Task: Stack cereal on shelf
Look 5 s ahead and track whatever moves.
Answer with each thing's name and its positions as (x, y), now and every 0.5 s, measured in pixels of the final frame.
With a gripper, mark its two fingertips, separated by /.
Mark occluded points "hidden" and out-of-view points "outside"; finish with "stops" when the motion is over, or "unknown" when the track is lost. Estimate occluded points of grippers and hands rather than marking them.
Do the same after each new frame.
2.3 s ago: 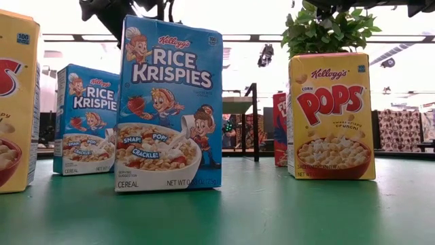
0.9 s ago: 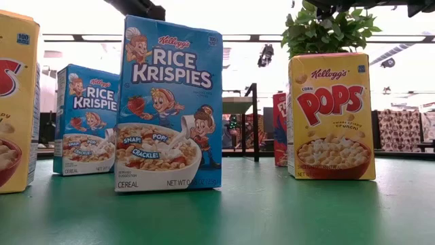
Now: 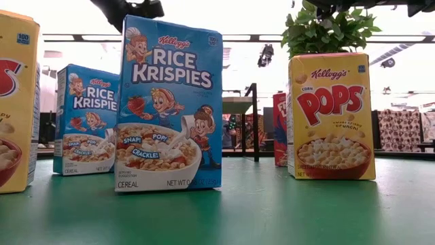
robot's left gripper: (161, 58)/(164, 63) (183, 27)/(185, 28) (183, 22)/(185, 23) (187, 28)/(188, 30) (189, 30)/(191, 32) (202, 47)/(200, 42) (201, 56)/(198, 52) (202, 66)/(200, 63) (208, 63)/(207, 61) (216, 56)/(216, 55) (221, 49)/(222, 49)

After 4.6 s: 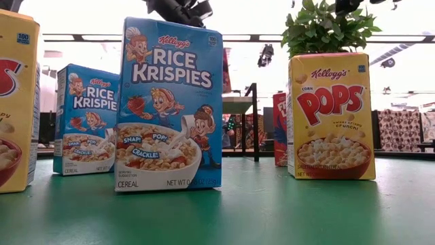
red Froot Loops box: (213, 72) (218, 68) (215, 79) (214, 81) stops
robot's left gripper: (217, 54)/(217, 54) (220, 50)/(221, 50) (219, 64)/(220, 65) (218, 69)/(219, 70) (217, 69)/(219, 70) (214, 57)/(216, 57) (201, 56)/(203, 53) (184, 25)/(184, 24) (156, 13)/(156, 12) (148, 21)/(148, 20) (147, 23)/(147, 22)
robot's right gripper: outside outside outside outside outside outside outside outside (227, 1)/(227, 1) (204, 34)/(204, 34) (205, 79)/(205, 79)

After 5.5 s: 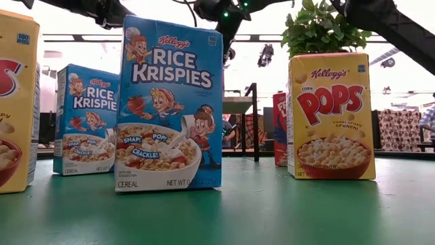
blue Rice Krispies box: (170, 105) (170, 105) (170, 105) (170, 105) (170, 105) (170, 105) (170, 105) (171, 105) (156, 81) (164, 17) (167, 27)
robot's left gripper: (148, 23)/(147, 23) (148, 24)/(148, 23) (148, 24)/(148, 23) (148, 25)/(147, 24) (148, 25)/(147, 24) (147, 26)/(147, 25) (148, 24)/(147, 24) (148, 23)/(148, 22) (148, 22)/(148, 21) (146, 18)/(146, 17) (143, 14)/(143, 13)
robot's right gripper: (204, 82)/(204, 82) (202, 80)/(202, 80) (191, 70)/(191, 70) (198, 39)/(198, 39) outside outside outside/(187, 35) (213, 45)/(207, 71) (202, 33)/(199, 55) outside (177, 2)/(180, 9)

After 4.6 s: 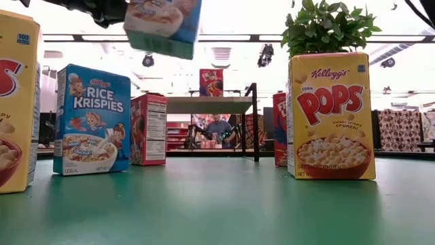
blue Rice Krispies box: (167, 3) (167, 33) (176, 59) (186, 73) (190, 75) (189, 75) (183, 75) (175, 76) stops
robot's left gripper: (145, 16)/(145, 15) (143, 14)/(143, 13) (143, 11)/(143, 10) (144, 11)/(144, 10) (144, 11)/(144, 10) (143, 12)/(143, 11) (144, 13)/(144, 12) (144, 13)/(144, 12) (144, 15)/(144, 15) (149, 23)/(149, 22) (156, 62)/(157, 63)
robot's right gripper: outside (178, 15)/(181, 21) (186, 53)/(189, 55) (186, 57)/(190, 61) (185, 39)/(190, 44) (205, 39)/(206, 41) (204, 73)/(204, 73) (183, 72)/(183, 72) (177, 73)/(177, 73) (174, 82)/(174, 82) (176, 85)/(177, 85)

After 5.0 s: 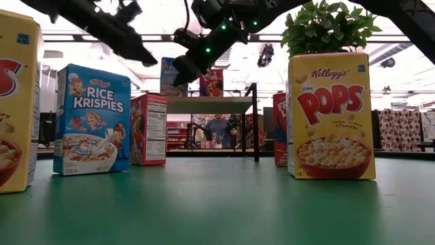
robot's left gripper: (156, 62)/(157, 63) (159, 73)/(159, 74) (171, 24)/(171, 24) (175, 48)/(178, 49) (178, 65)/(179, 62) (179, 66)/(179, 65) (181, 62)/(180, 63) (181, 75)/(179, 74) (181, 74)/(180, 72) (181, 75)/(180, 73) (180, 78)/(178, 75)
robot's right gripper: (176, 85)/(177, 85) (184, 77)/(184, 77) (204, 55)/(204, 55) (234, 44)/(234, 44) (244, 50)/(244, 50) stops

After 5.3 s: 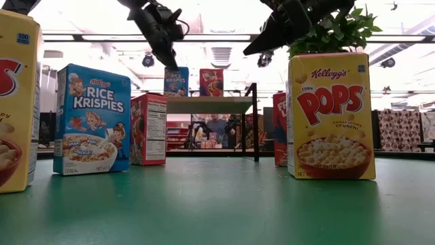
robot's left gripper: (179, 73)/(177, 70) (174, 58)/(171, 51) (175, 42)/(172, 33) (159, 57)/(148, 48) (154, 86)/(140, 84) (158, 96)/(141, 96) (154, 104)/(136, 104) (159, 99)/(144, 99) (160, 100)/(141, 101) (153, 108)/(133, 109) (151, 104)/(138, 105)

